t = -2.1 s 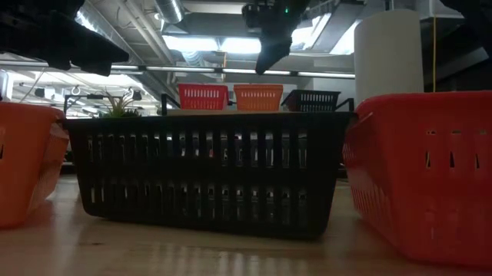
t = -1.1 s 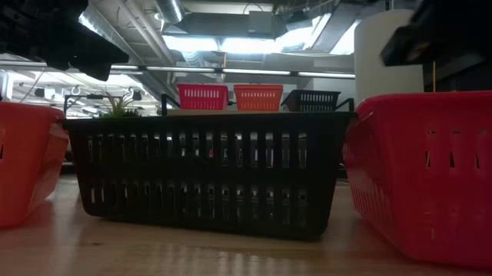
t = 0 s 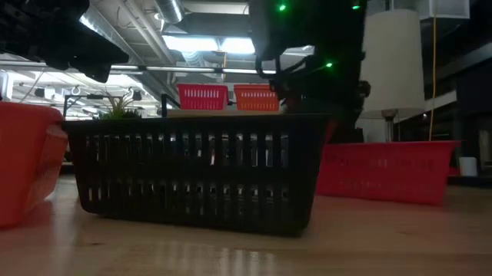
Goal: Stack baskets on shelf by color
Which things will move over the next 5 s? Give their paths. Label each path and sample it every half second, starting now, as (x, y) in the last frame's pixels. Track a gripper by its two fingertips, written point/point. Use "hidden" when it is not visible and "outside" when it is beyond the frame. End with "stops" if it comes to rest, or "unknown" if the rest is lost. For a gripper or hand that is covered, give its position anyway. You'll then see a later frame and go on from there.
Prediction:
red plastic basket: (380, 171) (375, 171) (375, 171) (375, 171) (375, 147) (316, 92) (219, 27) (204, 35) (210, 61) (212, 71) (211, 75)
robot's right gripper: (329, 162)/(335, 156) (305, 91)/(308, 92) (441, 118)/(420, 114) (465, 163)/(441, 157) (404, 163)/(402, 162) (270, 14)/(270, 14) (202, 4)/(202, 4) outside (199, 58)/(199, 58) (205, 63)/(205, 63) (202, 60)/(205, 61)

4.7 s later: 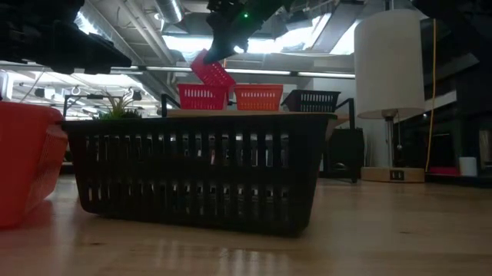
red plastic basket: (212, 71) (210, 77) (207, 80) (205, 84) (202, 92) stops
black plastic basket: (199, 172) (199, 172) (199, 172) (199, 172) (199, 172) (199, 172) (199, 172) (241, 172) (346, 173) (450, 173) (450, 173)
orange plastic basket: (4, 163) (4, 163) (4, 163) (4, 163) (4, 163) (4, 163) (4, 163) (29, 163) (92, 163) (344, 171) (344, 171)
robot's left gripper: (131, 60)/(125, 60) (131, 60)/(125, 60) (131, 60)/(125, 60) (131, 60)/(125, 60) (131, 60)/(125, 60) (134, 30)/(129, 26) (67, 53)/(56, 46) outside (57, 191)/(49, 193) (207, 88)/(207, 87) (75, 32)/(66, 26)
robot's right gripper: (205, 62)/(205, 63) (201, 58)/(205, 60) (194, 42)/(198, 43) (220, 63)/(225, 62) (206, 60)/(211, 62) (253, 45)/(250, 57) (332, 34)/(323, 49) outside outside outside outside

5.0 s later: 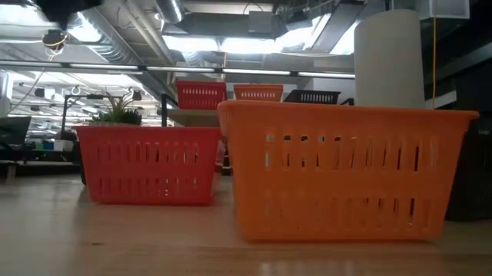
black plastic basket: (450, 173) (450, 173) (450, 173) (450, 173) (450, 173) (452, 173) (460, 174) hidden hidden hidden hidden
orange plastic basket: (344, 171) (344, 171) (344, 171) (344, 171) (344, 171) (346, 171) (360, 172) (384, 172) stops
red plastic basket: (150, 165) (150, 165) (150, 165) (150, 165) (149, 162) (146, 154) (149, 163) (156, 164) stops
black plastic basket: hidden hidden hidden hidden hidden hidden hidden (185, 80) (276, 24) (311, 13) (313, 44)
robot's left gripper: (75, 32)/(66, 26) (71, 56)/(62, 54) (100, 70)/(91, 69) (111, 51)/(105, 50) (111, 49)/(104, 47) (110, 48)/(104, 47) (110, 48)/(104, 46) (114, 6)/(107, 4) stops
robot's right gripper: outside (192, 33)/(196, 44) (161, 82)/(168, 85) (115, 101)/(121, 103) (118, 149)/(122, 148) (128, 157)/(132, 155) (125, 147)/(125, 147) (179, 58)/(180, 58) outside (328, 4)/(328, 4) (324, 36)/(324, 36)

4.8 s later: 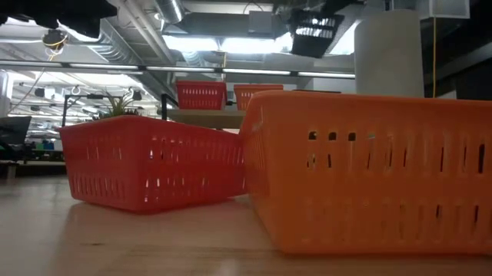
black plastic basket: (315, 34) (311, 60) (308, 77) (313, 86) (316, 90) (316, 90) (316, 90) (316, 95) (317, 99) stops
robot's right gripper: (319, 20)/(319, 20) (312, 59)/(312, 59) (312, 69)/(312, 69) (315, 79)/(315, 79) (319, 82)/(318, 81) (316, 66)/(316, 64) (318, 74)/(318, 72) (314, 80)/(315, 77) (343, 36)/(341, 51) (437, 41)/(436, 66) (466, 168)/(465, 169)

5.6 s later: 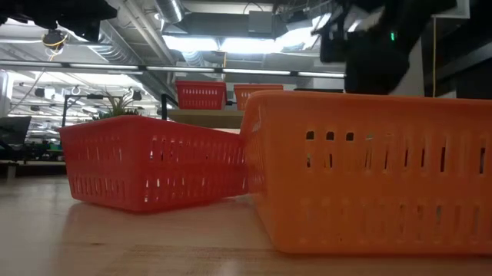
black plastic basket: hidden hidden hidden hidden (364, 44) (332, 54) (314, 70) (316, 81) (317, 92) (316, 97) (316, 97)
robot's left gripper: (114, 10)/(108, 7) (114, 11)/(108, 8) (114, 14)/(107, 10) (114, 14)/(107, 11) (114, 15)/(107, 11) (113, 23)/(106, 21) stops
robot's right gripper: (339, 136)/(340, 136) (413, 87)/(400, 95) (438, 147)/(421, 145) (438, 187)/(427, 181) (358, 61)/(358, 61) (331, 38)/(331, 38) (312, 74)/(312, 74) (316, 82)/(316, 82) (315, 82)/(313, 82) (306, 15)/(303, 30) outside

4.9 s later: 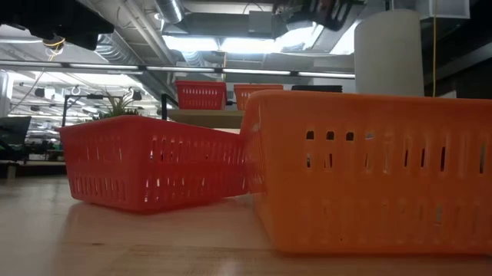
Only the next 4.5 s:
orange plastic basket: (384, 172) (384, 172) (384, 172) (375, 171) (406, 122) (345, 27) (277, 32) (263, 57) (263, 72) (264, 74)
robot's left gripper: (113, 26)/(106, 24) (112, 27)/(105, 24) (110, 26)/(102, 23) (109, 29)/(102, 26) (109, 29)/(102, 26) (110, 29)/(102, 26) (112, 53)/(103, 52) (138, 65)/(132, 64) (143, 71)/(139, 70) (142, 74)/(138, 73)
robot's right gripper: outside outside (357, 18)/(330, 65) (436, 203)/(405, 196) outside (334, 28)/(334, 28) (269, 43)/(269, 43) (259, 59)/(259, 59) (263, 78)/(263, 78) (264, 79)/(265, 79)

